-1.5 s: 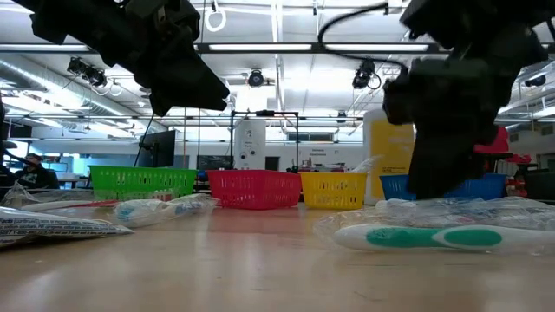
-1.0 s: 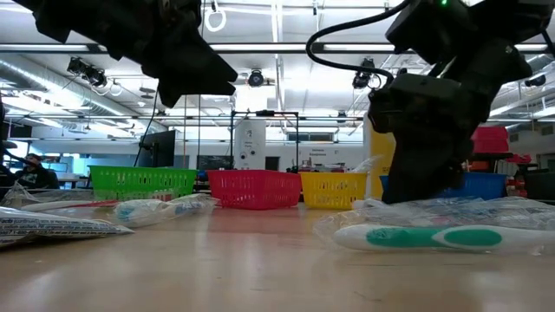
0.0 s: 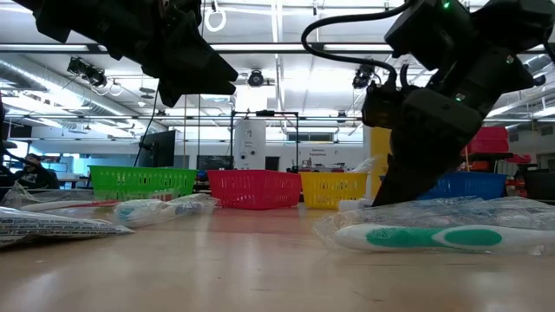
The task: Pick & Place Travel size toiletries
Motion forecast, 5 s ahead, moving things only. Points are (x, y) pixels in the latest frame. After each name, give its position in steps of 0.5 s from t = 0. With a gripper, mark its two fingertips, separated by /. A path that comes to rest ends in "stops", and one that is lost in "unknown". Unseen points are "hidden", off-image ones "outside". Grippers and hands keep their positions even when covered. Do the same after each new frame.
small white toothpaste tube: (382, 209) (343, 150) (304, 91) (275, 73) (265, 69) (262, 75) (251, 100) (262, 148) hidden hidden hidden
robot's left gripper: (234, 90)/(236, 77) (235, 89)/(237, 77) (246, 63)/(247, 48) (249, 52)/(250, 36) (250, 49)/(251, 37) (250, 50)/(251, 41) (240, 79)/(244, 75) (255, 132)/(260, 130) (258, 153)/(267, 152) (264, 92)/(273, 85) (257, 73)/(262, 66)
robot's right gripper: (374, 212)/(375, 215) (350, 192)/(350, 195) (287, 75)/(285, 82) (264, 61)/(264, 68) (256, 57)/(256, 64) (256, 59)/(256, 68) (294, 93)/(297, 102) (308, 105)/(311, 110) (308, 107)/(310, 112) (338, 88)/(327, 109) (513, 122)/(448, 158)

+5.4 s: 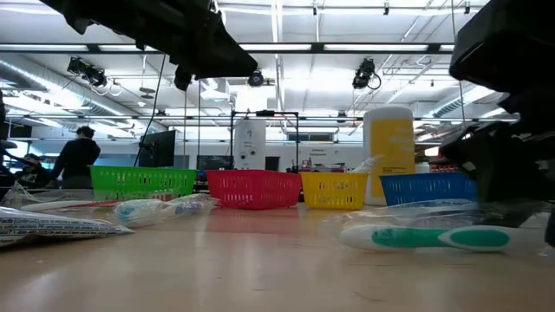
wrapped green and white toothbrush: (456, 233) (453, 232) (395, 135) (354, 102) (354, 160) (356, 170) (358, 172) (358, 172) (356, 172) (349, 172) (349, 172)
robot's left gripper: (253, 71)/(256, 65) (253, 72)/(256, 66) (252, 72)/(256, 66) (249, 75)/(254, 69) (248, 82)/(252, 77) stops
robot's right gripper: (538, 252)/(474, 247) (492, 253)/(480, 252) (386, 139)/(385, 140) (347, 105)/(349, 106) (350, 161)/(353, 162) (338, 163)/(346, 166) (371, 159)/(378, 161) (391, 162)/(396, 162) (386, 167)/(390, 167) (361, 148)/(364, 149) (395, 109)/(397, 112)

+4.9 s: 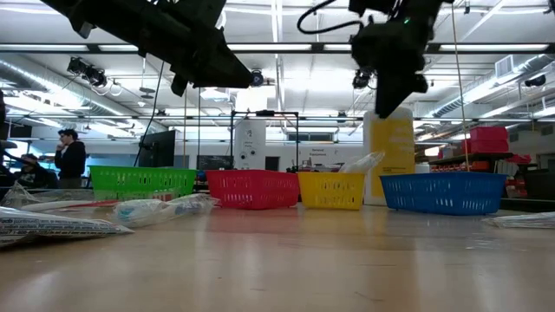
clear packet of white sticks: (526, 220) (526, 220) (525, 220) (523, 219) (512, 210) (460, 168) (438, 167) (438, 194) hidden hidden hidden
robot's right gripper: (380, 114)/(383, 117) (518, 109)/(508, 117) outside outside (521, 203)/(513, 204) (425, 129)/(427, 127) (448, 178)/(451, 176) (445, 190)/(450, 186) (432, 141)/(436, 139) (517, 117)/(507, 122) outside

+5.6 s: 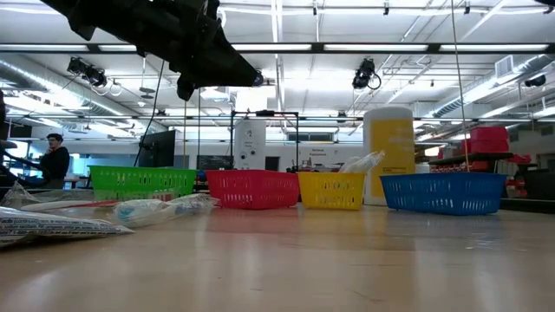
clear packet of white sticks: hidden hidden hidden hidden hidden hidden (471, 116) (465, 142) (457, 175) (453, 195) hidden
robot's left gripper: (253, 82)/(257, 75) (253, 83)/(256, 77) (252, 85)/(255, 79) (248, 90)/(250, 82) (189, 150)/(191, 143) (190, 151)/(194, 141) (204, 137)/(209, 124) (207, 134)/(212, 120) (194, 147)/(194, 138) (120, 179)/(120, 173) (155, 173)/(159, 166)
robot's right gripper: outside outside outside outside outside outside (497, 125)/(494, 124) (456, 157)/(458, 156) (453, 195)/(456, 193) (450, 196)/(456, 192) (437, 192)/(443, 190)

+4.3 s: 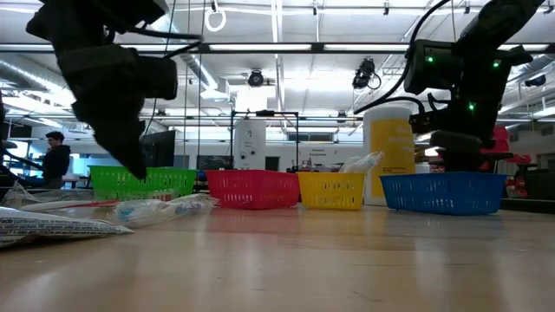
wrapped blue and white toothbrush: (163, 210) (163, 210) (163, 210) (164, 209) (187, 190) (221, 159) (291, 102) (309, 131) (317, 151) (327, 164) (331, 167)
robot's left gripper: (144, 177)/(142, 170) (165, 145)/(168, 135) (172, 192)/(179, 185) (175, 214)/(186, 207) (191, 207)/(193, 206) (247, 146)/(247, 146) (295, 99)/(296, 98) (321, 135)/(322, 134) (323, 159)/(325, 158) (322, 159)/(331, 153) (331, 147)/(337, 144)
robot's right gripper: (451, 196)/(456, 193) (447, 195)/(453, 192) (436, 192)/(441, 190) (432, 191)/(438, 190) (431, 190)/(436, 189) (430, 191)/(436, 190) (409, 159)/(412, 158) (396, 135)/(401, 132) (388, 129)/(392, 127) stops

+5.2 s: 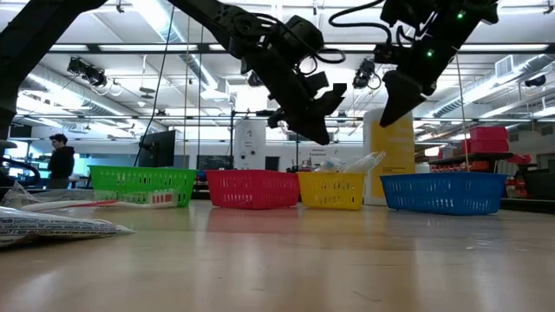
robot's left gripper: (325, 142)/(328, 142) (325, 162)/(325, 162) (330, 172)/(330, 172) (299, 82)/(299, 82) (254, 66)/(255, 66) (246, 78)/(246, 77) (243, 81)/(244, 81) (246, 78)/(246, 77) (245, 77)/(246, 76) (245, 74)/(245, 73) (229, 42)/(229, 41)
robot's right gripper: (383, 126)/(387, 124) (378, 124)/(383, 122) (377, 123)/(381, 121) (372, 122)/(376, 123) (374, 78)/(370, 88) outside/(482, 9) outside outside outside outside (334, 62)/(334, 66)

